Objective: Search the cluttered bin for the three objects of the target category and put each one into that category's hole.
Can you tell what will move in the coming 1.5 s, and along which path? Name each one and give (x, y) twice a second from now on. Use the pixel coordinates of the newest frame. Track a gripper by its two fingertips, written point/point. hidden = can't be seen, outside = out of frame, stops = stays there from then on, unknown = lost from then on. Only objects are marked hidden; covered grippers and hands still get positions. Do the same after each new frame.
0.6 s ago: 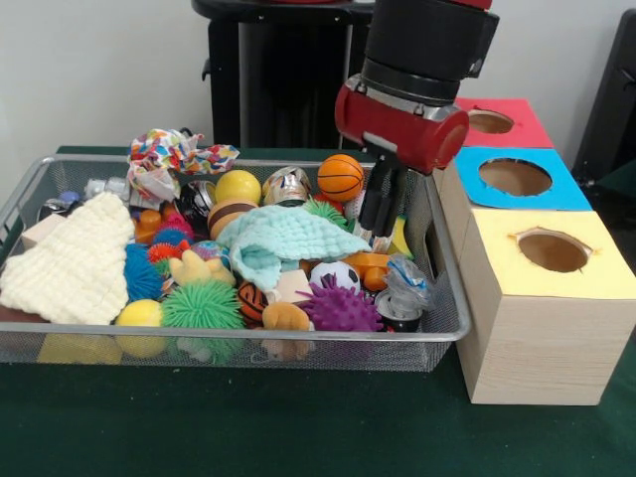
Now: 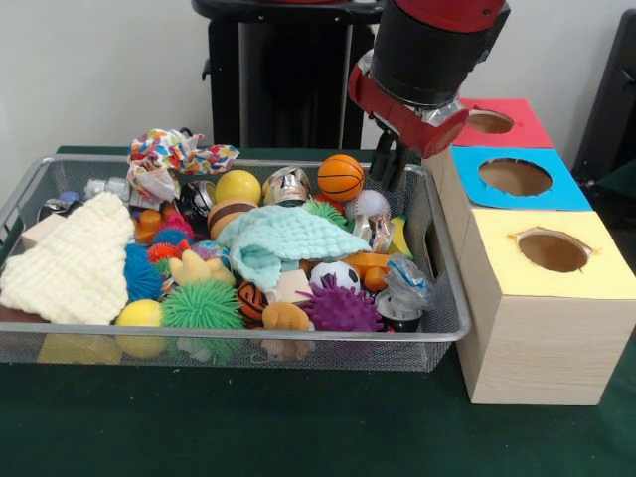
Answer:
gripper: (375, 179)/(375, 179) (371, 232)/(371, 232) (365, 280)/(365, 280) (360, 286)/(360, 286)

